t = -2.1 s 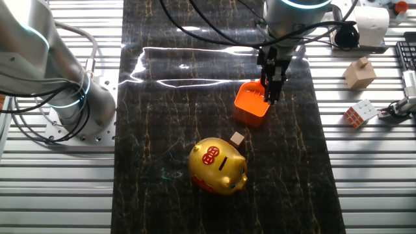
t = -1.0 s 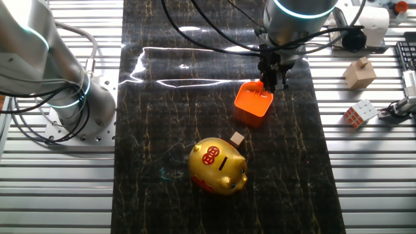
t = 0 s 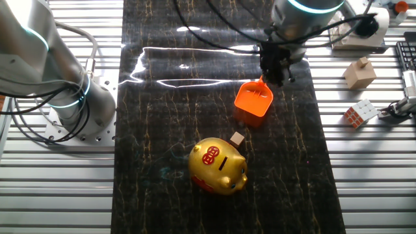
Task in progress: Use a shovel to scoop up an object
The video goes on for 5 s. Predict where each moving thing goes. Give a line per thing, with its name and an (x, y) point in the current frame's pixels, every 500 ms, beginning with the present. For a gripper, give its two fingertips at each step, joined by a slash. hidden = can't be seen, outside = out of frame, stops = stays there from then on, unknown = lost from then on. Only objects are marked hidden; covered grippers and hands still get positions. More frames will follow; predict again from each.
gripper: (266, 80)/(266, 80) (267, 73)/(267, 73) (267, 73)/(267, 73) (267, 73)/(267, 73) (267, 73)/(267, 73) (276, 64)/(276, 64) (281, 58)/(281, 58) (276, 53)/(285, 61) (274, 47)/(283, 54) stops

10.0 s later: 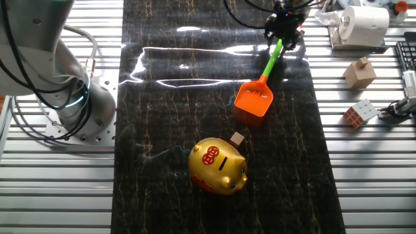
orange toy shovel with green handle: (266, 73) (266, 73) (266, 73) (266, 73) (266, 73) (265, 73) (265, 73) (263, 73) (259, 71) (258, 74) (258, 77)

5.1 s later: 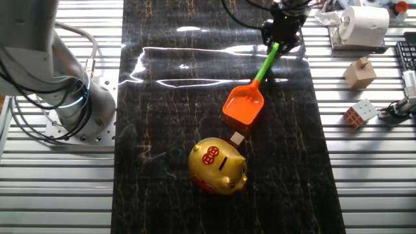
orange toy shovel with green handle: (258, 78) (261, 81) (264, 84) (267, 87) (268, 89) (266, 93) (265, 96) (264, 100) (262, 103) stops
gripper: (272, 55)/(276, 57) (281, 52)/(285, 54) (281, 55)/(285, 57) (281, 58)/(285, 60) (281, 60)/(285, 62) (280, 63)/(285, 65) (280, 65)/(284, 67) (278, 69)/(282, 71) (275, 71)/(279, 73) stops

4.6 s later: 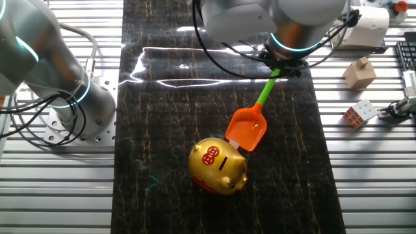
orange toy shovel with green handle: (261, 103) (260, 103) (259, 105) (259, 106) (258, 107) stops
gripper: (275, 70)/(280, 72) (274, 70)/(279, 72) (274, 71)/(278, 73) (272, 72)/(277, 74) (272, 72)/(276, 74) (271, 74)/(275, 76) (269, 75)/(274, 77) stops

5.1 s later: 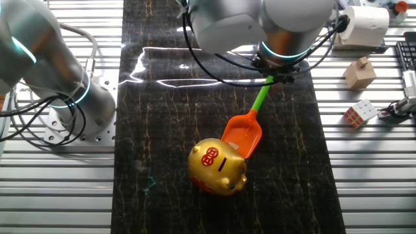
orange toy shovel with green handle: (256, 109) (255, 110) (254, 110) (254, 109) (256, 105) (257, 101) (254, 96) (248, 90) (239, 87) (232, 85) (228, 84)
small wooden cube: (232, 148) (232, 149) (233, 147) (233, 145) (234, 141) (234, 135) (232, 129) (226, 123) (220, 120) (216, 118) (216, 115)
gripper: (269, 77)/(273, 79) (268, 77)/(273, 79) (266, 78)/(271, 80) (267, 78)/(271, 80) (270, 75)/(275, 77) (272, 73)/(276, 75) (270, 69)/(274, 71) (264, 65)/(268, 67) (254, 60)/(258, 62) (245, 59)/(249, 61) (241, 57)/(245, 59)

